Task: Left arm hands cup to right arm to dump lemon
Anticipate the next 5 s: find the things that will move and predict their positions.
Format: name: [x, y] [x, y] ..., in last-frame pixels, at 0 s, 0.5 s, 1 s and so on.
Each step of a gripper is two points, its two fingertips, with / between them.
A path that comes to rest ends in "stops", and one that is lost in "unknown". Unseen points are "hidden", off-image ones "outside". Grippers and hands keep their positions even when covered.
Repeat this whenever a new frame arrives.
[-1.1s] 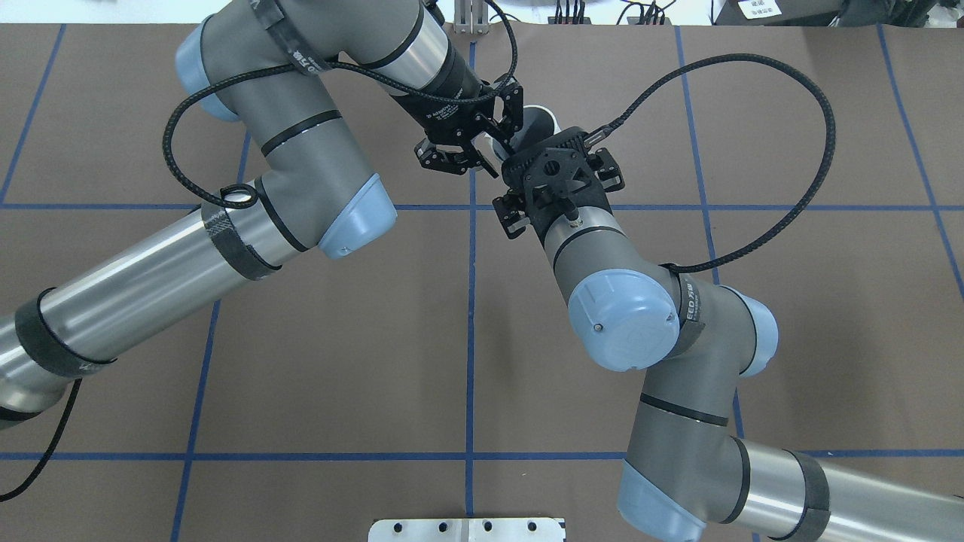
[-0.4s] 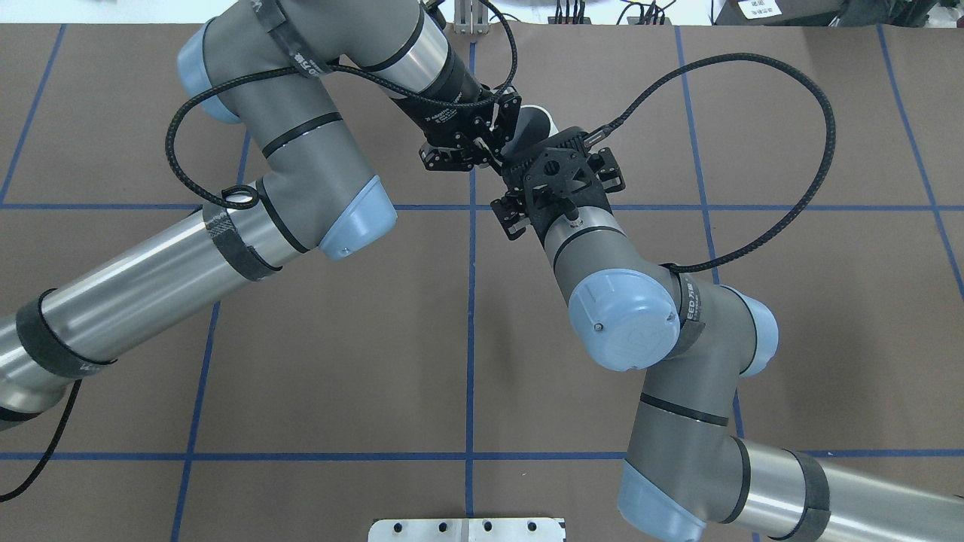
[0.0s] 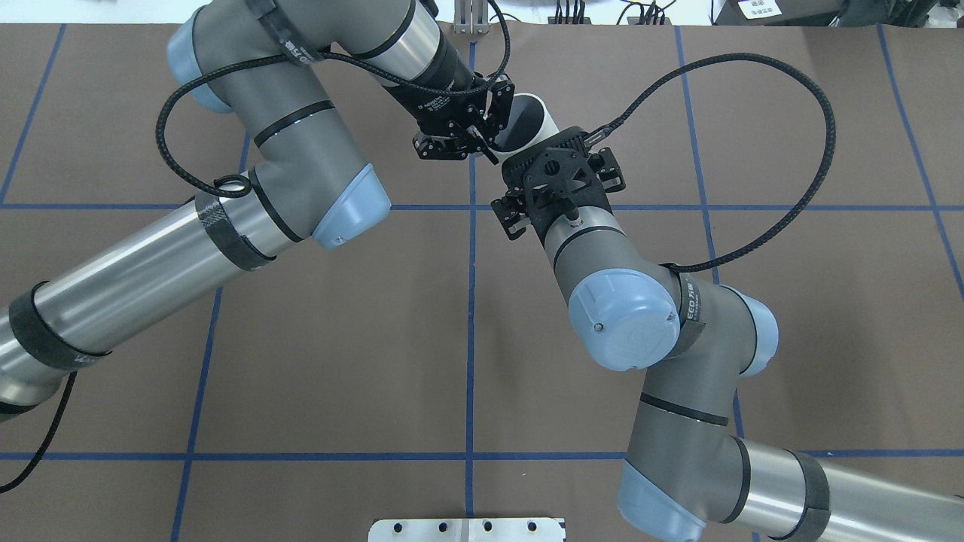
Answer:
white mug: [530, 140] [488, 66] [391, 46] [283, 70] [172, 128] [96, 194] [78, 256] [83, 292] [83, 304] stops
robot's left gripper: [496, 155]/[498, 154] [453, 85]/[455, 83] [377, 49]/[379, 47] [248, 57]/[251, 56] [128, 121]/[131, 120] [47, 198]/[50, 197] [40, 260]/[43, 260] [49, 296]/[52, 295] [23, 297]/[60, 294] outside/[19, 191] outside
robot's right gripper: [510, 182]/[571, 153] [510, 182]/[571, 153] [519, 159]/[582, 131] [585, 116]/[645, 96] [694, 101]/[756, 96] [819, 144]/[885, 128] [897, 205]/[961, 182] [906, 213]/outside [935, 232]/outside outside outside

